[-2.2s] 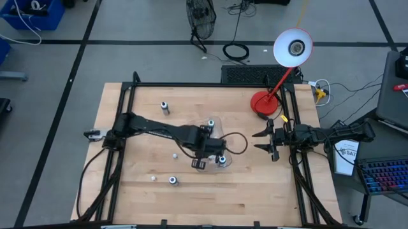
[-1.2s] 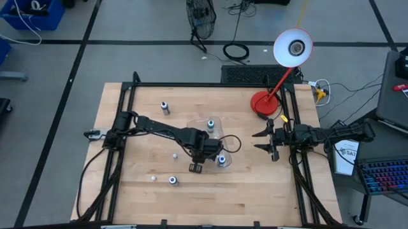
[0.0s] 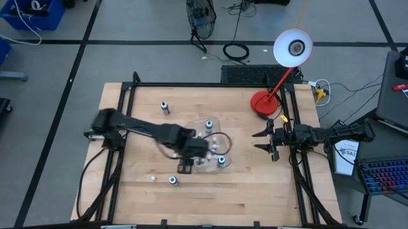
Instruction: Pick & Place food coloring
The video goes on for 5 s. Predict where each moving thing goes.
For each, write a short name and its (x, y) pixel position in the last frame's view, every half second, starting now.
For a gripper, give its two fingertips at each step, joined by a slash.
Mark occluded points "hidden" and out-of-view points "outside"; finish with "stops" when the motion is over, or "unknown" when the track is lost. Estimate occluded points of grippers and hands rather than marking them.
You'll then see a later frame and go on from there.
small blue food coloring bottle: (175, 156) hidden hidden hidden hidden hidden hidden hidden hidden (200, 132) hidden
robot's left gripper: (193, 150)/(192, 159) (180, 151)/(180, 160) (178, 152)/(178, 160) (177, 153)/(178, 161) (177, 153)/(177, 161) (176, 154)/(176, 159) (176, 154)/(177, 159) (176, 154)/(177, 159) (180, 150)/(180, 153) (195, 125)/(195, 128) (200, 133)/(200, 135)

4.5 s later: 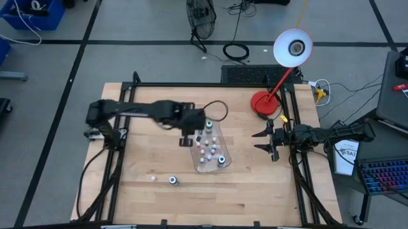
robot's left gripper: (195, 125)/(195, 128) (200, 133)/(200, 135) (205, 137)/(204, 139) (205, 135)/(205, 142) (199, 141)/(197, 148) (176, 159)/(175, 166) (153, 164)/(155, 175) (153, 166)/(154, 176) (150, 178)/(146, 185) (156, 186)/(153, 191) (156, 183)/(153, 188)

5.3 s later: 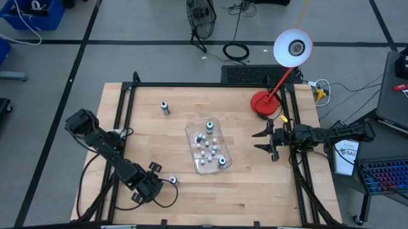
small red food coloring bottle: hidden hidden (163, 165) (184, 146) (200, 131) (207, 129) (210, 127) (207, 127) (208, 130) stops
robot's left gripper: (157, 184)/(154, 189) (158, 183)/(157, 185) (164, 163)/(163, 165) (186, 144)/(186, 147) (202, 127)/(202, 129) (214, 127)/(214, 129) (213, 125)/(213, 127) (208, 127)/(207, 129) stops
robot's right gripper: (253, 145)/(252, 136) (253, 145)/(252, 136) (253, 145)/(252, 136) (253, 145)/(252, 136) (259, 139)/(259, 130) (248, 127)/(250, 119) (213, 126)/(216, 118) (210, 129)/(212, 122) (210, 130)/(212, 123) (209, 131)/(211, 123) (205, 133)/(207, 125)

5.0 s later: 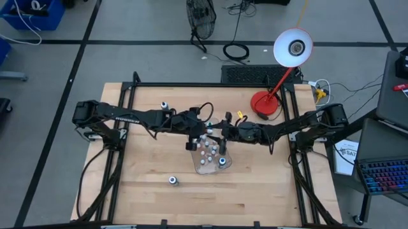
robot's left gripper: (208, 129)/(208, 131) (207, 129)/(207, 131) (207, 129)/(207, 131) (207, 124)/(207, 133) (199, 120)/(198, 132) (191, 115)/(191, 127) stops
robot's right gripper: (205, 133)/(207, 125) (205, 132)/(207, 126) (206, 131)/(206, 128) (211, 133)/(211, 131) (215, 136)/(216, 134) (202, 147)/(202, 146) (206, 147)/(206, 145) (208, 145)/(208, 143) (209, 145)/(209, 143) (209, 146)/(209, 142) (208, 142)/(208, 137)

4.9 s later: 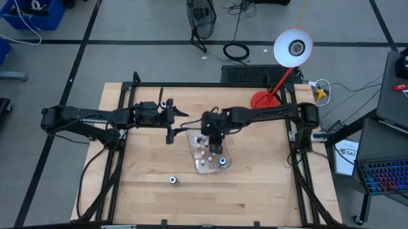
robot's left gripper: (190, 115)/(190, 128) (188, 118)/(189, 129) (188, 118)/(189, 129) (188, 118)/(189, 129) (186, 117)/(187, 129) (175, 110)/(180, 119) (157, 98)/(165, 104) (160, 101)/(168, 107) (163, 105)/(170, 111) (165, 107)/(168, 110) (176, 102)/(179, 108)
robot's right gripper: (208, 144)/(208, 139) (220, 138)/(220, 133) (248, 125)/(249, 121) (258, 127)/(259, 122) (255, 131)/(255, 126) (253, 134)/(253, 130) (253, 131)/(254, 127) stops

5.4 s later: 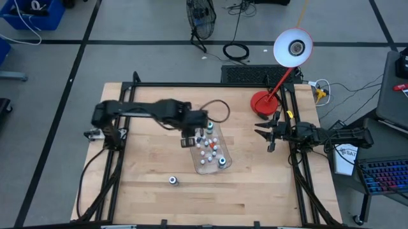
large white-capped food coloring bottle: (201, 131) hidden hidden hidden hidden hidden hidden (191, 135) stops
robot's left gripper: (192, 123)/(193, 129) (197, 130)/(197, 136) (196, 131)/(197, 136) (192, 129)/(193, 135) (190, 132)/(191, 137) (190, 130)/(191, 140) (184, 128)/(186, 144) (175, 162)/(174, 180) (172, 173)/(171, 191) (175, 175)/(175, 189) (175, 176)/(176, 189)

